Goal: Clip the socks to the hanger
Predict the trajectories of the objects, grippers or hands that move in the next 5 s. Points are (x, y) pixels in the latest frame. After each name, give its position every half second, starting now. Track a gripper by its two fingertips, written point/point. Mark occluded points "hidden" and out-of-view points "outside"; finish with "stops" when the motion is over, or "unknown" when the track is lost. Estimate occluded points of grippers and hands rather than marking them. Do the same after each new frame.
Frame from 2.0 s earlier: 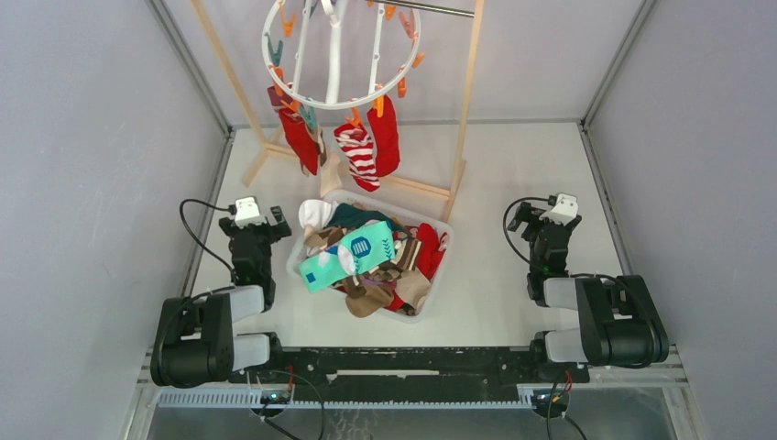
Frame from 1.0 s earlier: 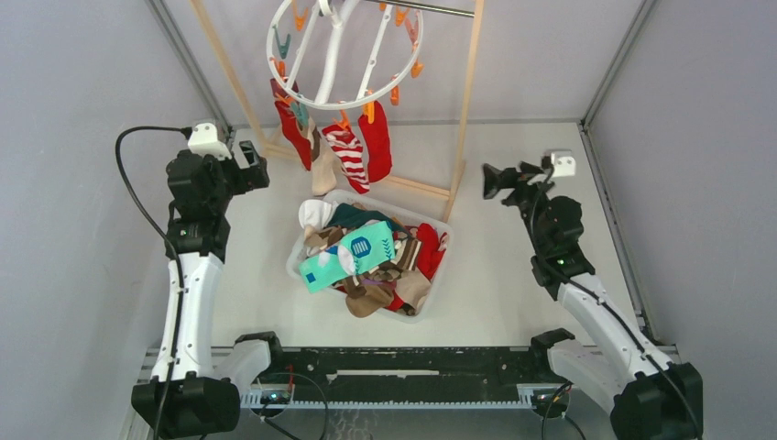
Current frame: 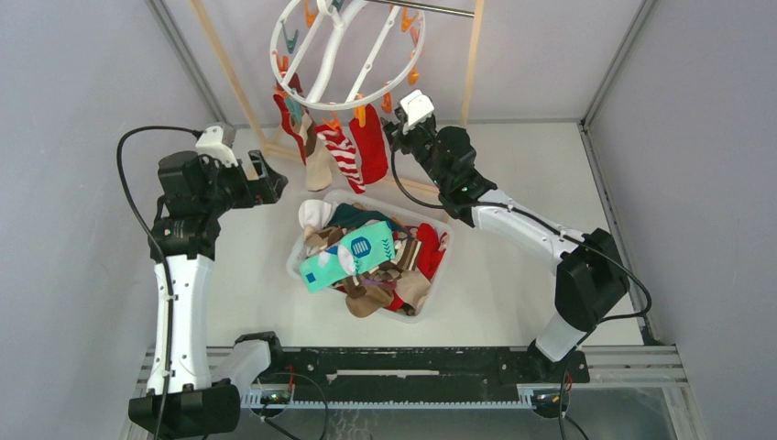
white round clip hanger: (347, 43) (346, 45) (344, 47) (338, 54) (330, 62) stops
orange clip: (387, 102) (386, 102) (385, 102) (371, 113) (354, 126) stops
yellow-orange clip: (413, 77) (412, 77) (410, 78) (401, 92) (389, 110) stops
robot's left gripper: (251, 182)/(284, 178) (254, 184)/(287, 181) (258, 181)/(290, 180) (265, 178)/(295, 180) (278, 168)/(306, 177) (312, 144)/(334, 155) (329, 130)/(346, 137) (347, 125)/(358, 129) (352, 124)/(361, 129) (354, 123)/(362, 128) (337, 133)/(349, 144)
robot's right gripper: (382, 118)/(402, 104) (385, 107)/(390, 104) (384, 110)/(384, 110) (368, 130)/(368, 130) (351, 143)/(351, 143) (341, 157)/(341, 157) (344, 150)/(344, 149) (351, 144)/(351, 144) stops

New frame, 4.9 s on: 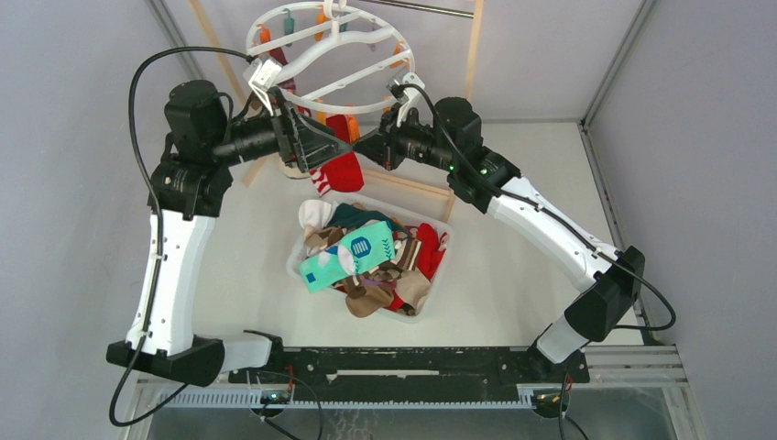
white round clip hanger: (330, 58) (341, 58) (370, 46) (364, 51) stops
orange clip: (352, 128) (353, 125) (371, 116) (356, 119) (357, 122) (358, 124) (358, 124) (358, 123) (354, 124) (346, 125) (347, 126)
robot's left gripper: (337, 132)/(349, 144) (349, 126)/(358, 130) (354, 121)/(361, 123) (355, 129)/(361, 131) (349, 133)/(356, 137) (321, 131)/(335, 139) stops
robot's right gripper: (354, 145)/(354, 145) (354, 145)/(355, 145) (350, 152)/(350, 152) (371, 166)/(394, 147) (380, 152)/(409, 128) (357, 162)/(387, 140) (351, 141)/(373, 122) (342, 138)/(360, 122) (347, 133)/(359, 122) (346, 134)/(350, 130) (350, 137)/(353, 133)

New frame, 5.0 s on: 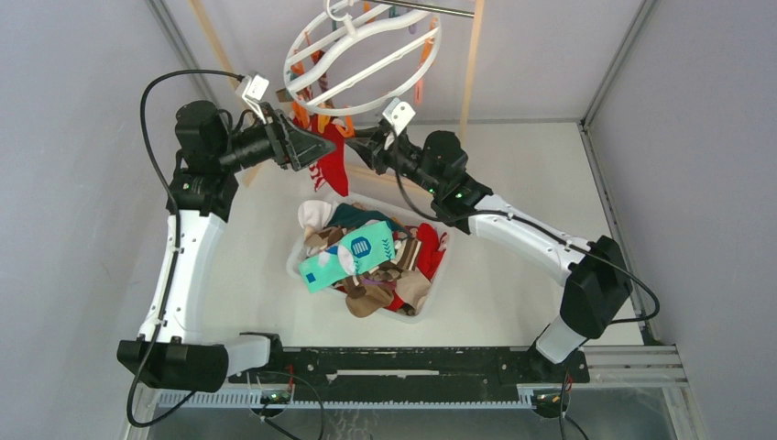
orange clip: (347, 126) (347, 130) (341, 131) (342, 134) (345, 135) (345, 133) (345, 131) (346, 128) (335, 124) stops
yellow-orange clip: (387, 113) (389, 113) (379, 118) (380, 117) (383, 113) (385, 112) (385, 113) (382, 115) (367, 115) stops
robot's left gripper: (323, 138)/(334, 144) (334, 127)/(341, 133) (339, 131)/(345, 134) (342, 129)/(343, 129) (345, 127)/(346, 128) (346, 128)/(346, 128) (338, 134)/(349, 133) (322, 132)/(339, 129) (321, 129)/(340, 126) (319, 119)/(337, 115) (319, 121)/(333, 118)
robot's right gripper: (349, 137)/(353, 133) (347, 144)/(350, 140) (340, 146)/(342, 143) (341, 151)/(348, 144) (345, 154)/(349, 150) (346, 141)/(346, 141) (346, 138)/(346, 138) (346, 140)/(346, 140) (333, 133)/(333, 133) (331, 135)/(331, 135) (325, 135)/(325, 135)

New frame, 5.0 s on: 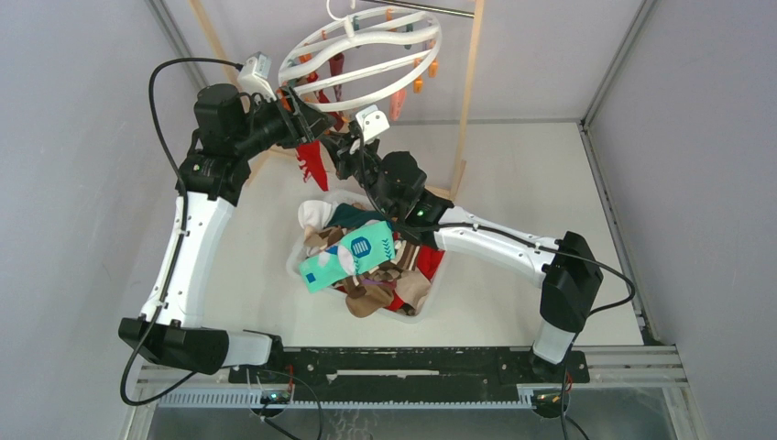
teal patterned sock: (347, 255) (347, 255) (347, 255) (347, 255) (347, 255) (347, 255) (347, 255) (347, 255) (351, 246) (364, 217) (371, 203)
robot's right gripper: (325, 134)/(325, 134) (326, 133)/(326, 133) (326, 133)/(326, 133) (332, 168)/(365, 148) (389, 191)/(416, 184) (343, 295)/(357, 264) (324, 306)/(322, 278) (310, 293)/(309, 283) (311, 278)/(311, 278) (337, 190)/(337, 190) (356, 162)/(356, 162)

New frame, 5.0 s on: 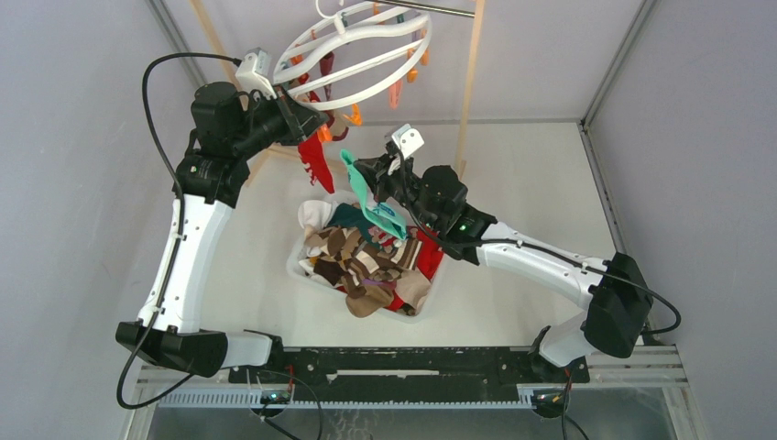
teal patterned sock: (371, 203) (372, 193) (355, 184) (356, 184) (358, 183) (361, 180) (362, 183) (363, 185) (358, 182) (357, 183) (353, 187)
orange clip: (324, 130) (325, 130) (325, 130) (325, 130) (325, 130) (325, 130) (326, 128) (327, 128) (325, 125) (318, 122) (310, 123)
robot's left gripper: (324, 115)/(324, 115) (326, 115)/(326, 115) (326, 115)/(326, 115) (326, 115)/(326, 115) (326, 115)/(326, 115) (326, 114)/(326, 114) (326, 113)/(326, 113) (325, 113)/(329, 112) (321, 113)/(333, 111) (296, 119)/(324, 117) (316, 174)/(338, 175)
robot's right gripper: (356, 162)/(356, 162) (350, 157)/(350, 157) (339, 152)/(339, 152) (342, 151)/(342, 151) (345, 150)/(345, 150) (348, 147)/(348, 147) (347, 139)/(347, 139) (346, 137)/(346, 137) (347, 132)/(347, 132) (344, 132)/(344, 132) (332, 134)/(332, 134)

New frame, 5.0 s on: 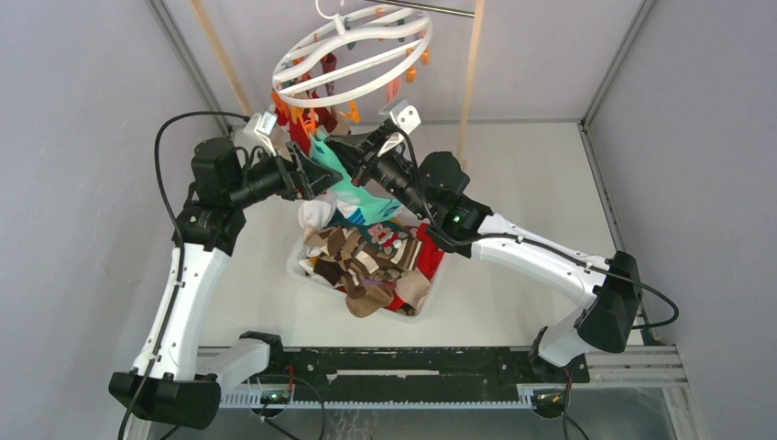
white round clip hanger: (352, 56) (351, 56) (351, 56) (351, 57) (350, 56) (344, 58) (346, 62) (342, 62) stops
teal patterned sock: (353, 187) (352, 188) (350, 187) (348, 188) (345, 187) (319, 183) (295, 179) (316, 174) stops
orange clip: (310, 123) (308, 123) (306, 124) (308, 125) (304, 123) (290, 120) (289, 123) (295, 119) stops
yellow-orange clip: (352, 112) (353, 112) (350, 115) (348, 117) (347, 114) (340, 119) (331, 118) (327, 124) stops
robot's left gripper: (319, 173)/(339, 174) (329, 168)/(329, 168) (327, 170)/(327, 170) (325, 175)/(325, 175) (316, 170)/(316, 170) (281, 154)/(282, 155) (244, 145)/(284, 150) (234, 144)/(276, 155) (293, 128)/(318, 139) (318, 116)/(329, 121) (328, 117)/(333, 119)
robot's right gripper: (329, 136)/(329, 136) (336, 139)/(351, 128) (360, 133)/(378, 122) (344, 128)/(358, 117) (344, 123)/(349, 118) (340, 131)/(343, 127) (332, 134)/(334, 131) (327, 138)/(329, 136) stops

